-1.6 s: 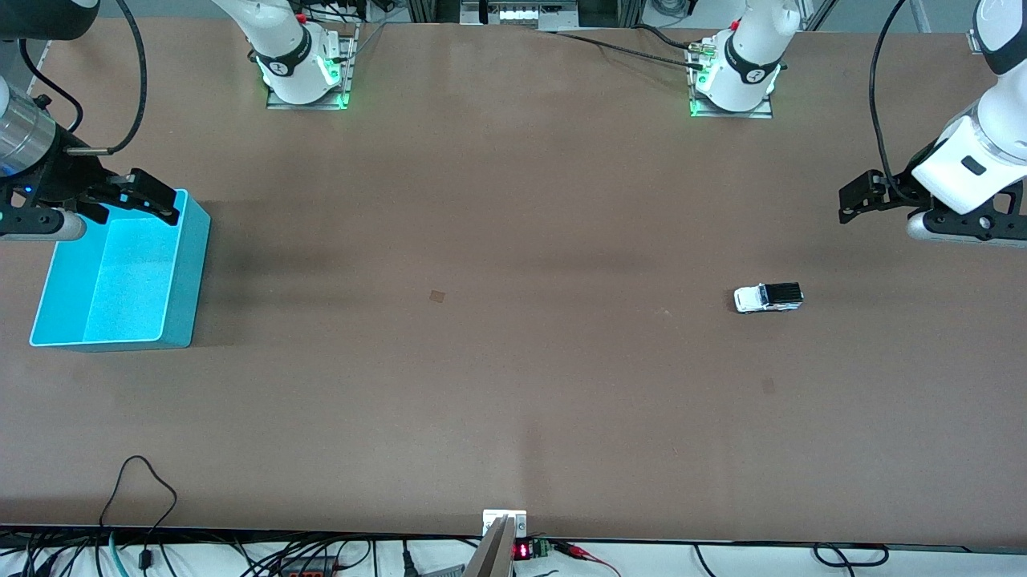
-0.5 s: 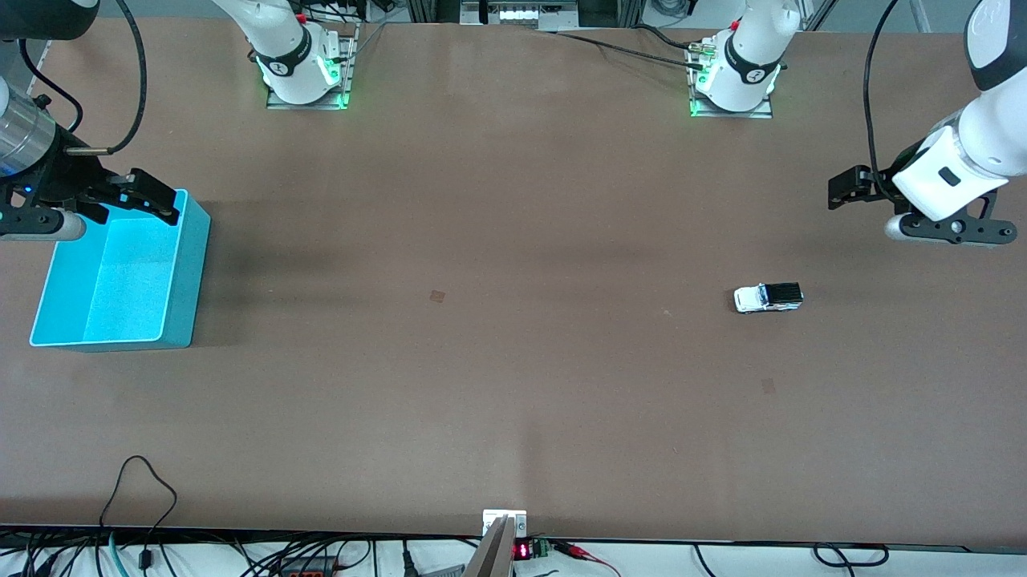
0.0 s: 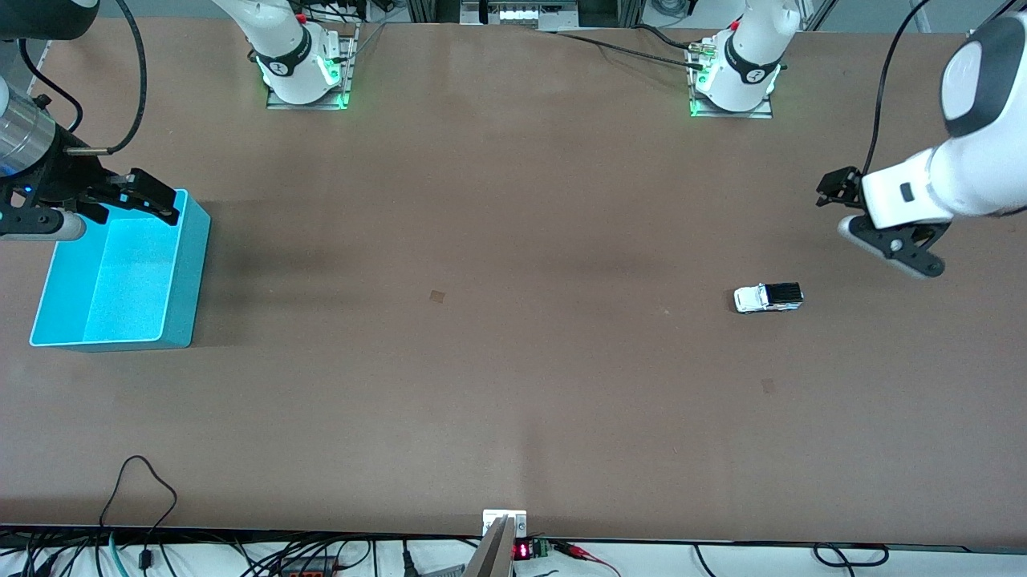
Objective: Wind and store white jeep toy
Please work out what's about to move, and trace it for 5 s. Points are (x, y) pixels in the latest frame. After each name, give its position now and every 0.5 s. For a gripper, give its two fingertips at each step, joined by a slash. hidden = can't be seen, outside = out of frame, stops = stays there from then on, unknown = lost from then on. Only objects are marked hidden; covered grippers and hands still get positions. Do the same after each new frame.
white jeep toy: (769, 298) (769, 298) (769, 298) (769, 298) (769, 298) (769, 297) (778, 297) (806, 297) (844, 298) (862, 298) (862, 298)
robot's left gripper: (822, 202)/(872, 230) (809, 254)/(838, 296) (778, 267)/(794, 308) (772, 273)/(780, 312) (772, 283)/(777, 308) (774, 285)/(776, 306) (775, 285)/(777, 306) (812, 286)/(815, 307) (851, 286)/(855, 307) (868, 286)/(873, 306) (868, 286)/(873, 307)

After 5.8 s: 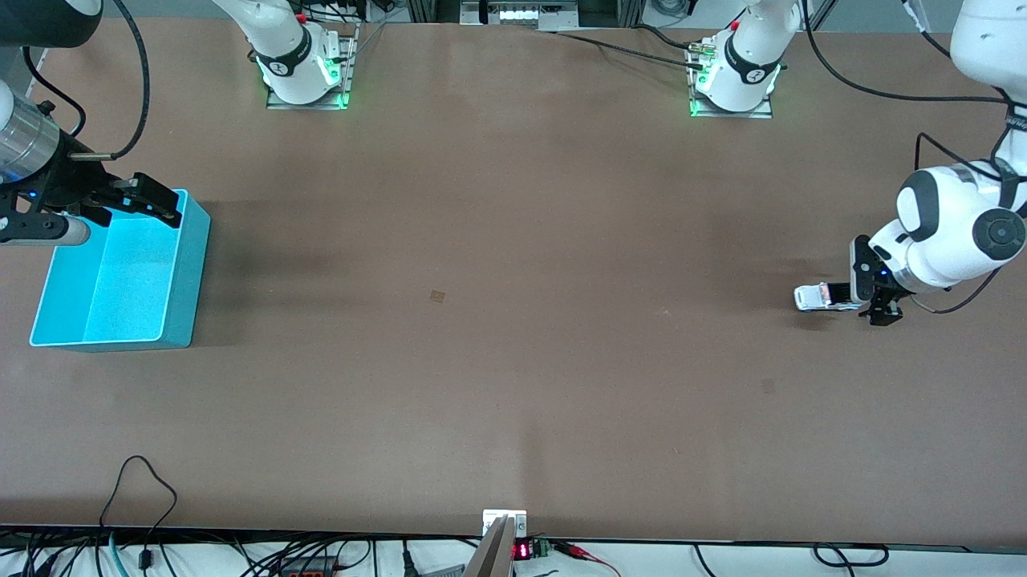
white jeep toy: (828, 298) (764, 298) (677, 300) (584, 302) (495, 303) (409, 304) (343, 305) (319, 305) stops
robot's left gripper: (861, 274)/(863, 314) (882, 254)/(891, 300) (854, 254)/(883, 298) (844, 255)/(889, 292) (866, 238)/(927, 254) (887, 209)/(948, 212) (878, 209)/(938, 213) (877, 209)/(938, 213) (833, 198)/(898, 205) (835, 194)/(901, 202) (835, 184)/(901, 191)
robot's right gripper: (112, 220)/(176, 222) (112, 220)/(176, 222) (112, 220)/(176, 222) (112, 220)/(176, 222) (112, 220)/(176, 222) (112, 220)/(176, 222) (114, 221)/(178, 222) (113, 218)/(177, 213) (172, 246)/(223, 216) (253, 306)/(274, 260) (300, 316)/(312, 273)

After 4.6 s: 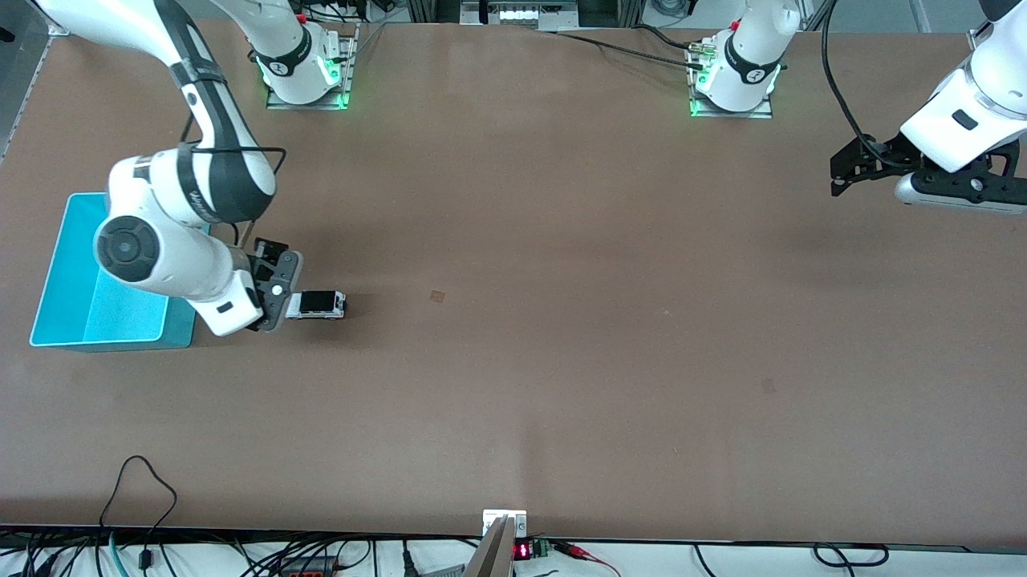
white jeep toy: (315, 305) (315, 305) (315, 305) (315, 305) (255, 312) (196, 319) (126, 284) (98, 256) (113, 253) (135, 257) (142, 259)
robot's right gripper: (269, 312)/(286, 266) (304, 316)/(316, 274) (306, 326)/(315, 286) (308, 320)/(314, 298) (278, 339)/(288, 317) (181, 323)/(204, 305) (94, 283)/(123, 275) (84, 253)/(111, 252) (96, 259)/(121, 260) (121, 259)/(144, 260) (130, 259)/(152, 260)

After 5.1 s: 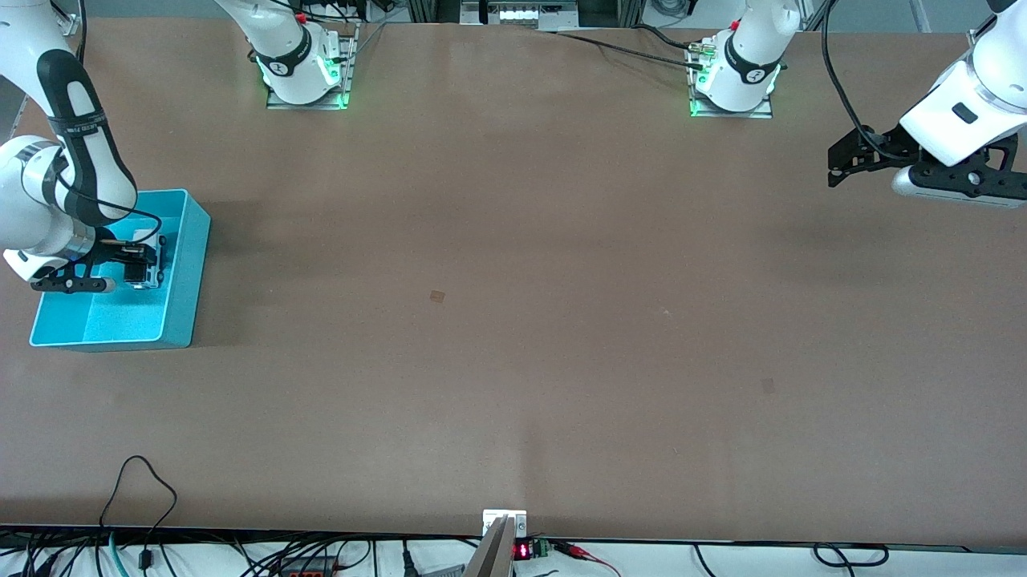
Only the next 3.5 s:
robot's right gripper: (130, 259)/(152, 260) (123, 259)/(157, 260) (80, 260)/(128, 259) (82, 265)/(137, 257) (94, 266)/(151, 254) (95, 247)/(154, 240) (89, 224)/(152, 219) (95, 196)/(160, 193)

